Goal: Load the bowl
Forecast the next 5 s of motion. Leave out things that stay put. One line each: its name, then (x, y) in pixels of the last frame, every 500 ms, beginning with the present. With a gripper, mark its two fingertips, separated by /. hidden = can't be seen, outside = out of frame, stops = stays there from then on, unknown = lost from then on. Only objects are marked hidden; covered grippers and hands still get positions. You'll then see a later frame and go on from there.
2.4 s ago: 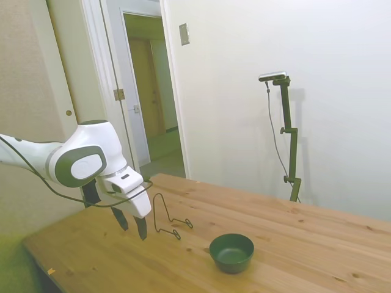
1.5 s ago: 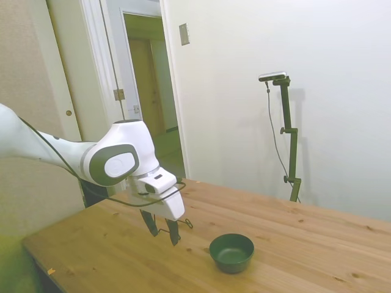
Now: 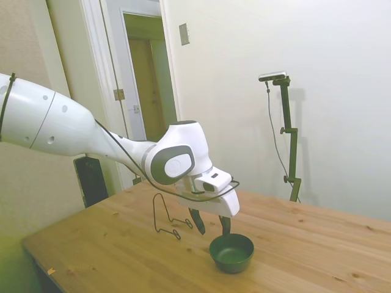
dark green bowl: (232, 253) (232, 253) (232, 253) (232, 253) (232, 253) (232, 253) (232, 253) (233, 252) (225, 245) (204, 227) (183, 211)
gripper: (226, 238)/(205, 232) (241, 243)/(219, 234) (232, 239)/(211, 231) (231, 244)/(211, 235) (229, 247)/(209, 238) (228, 246)/(210, 238) (224, 243)/(214, 238) (219, 241)/(217, 240) (207, 228)/(207, 228) (191, 208)/(191, 208) (172, 196)/(172, 196)

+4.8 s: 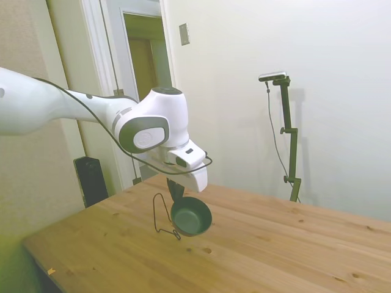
dark green bowl: (191, 216) (177, 206) (171, 203) (167, 204) (166, 207) (166, 210) (169, 213) (172, 216) stops
gripper: (179, 201)/(179, 201) (163, 190)/(163, 190) (159, 183)/(159, 183) (159, 191)/(159, 191) (158, 191)/(158, 191) (159, 196)/(159, 196) (162, 199)/(162, 199) (166, 202)/(166, 202) (166, 202)/(166, 202) (169, 204)/(166, 201) (172, 201)/(162, 190)

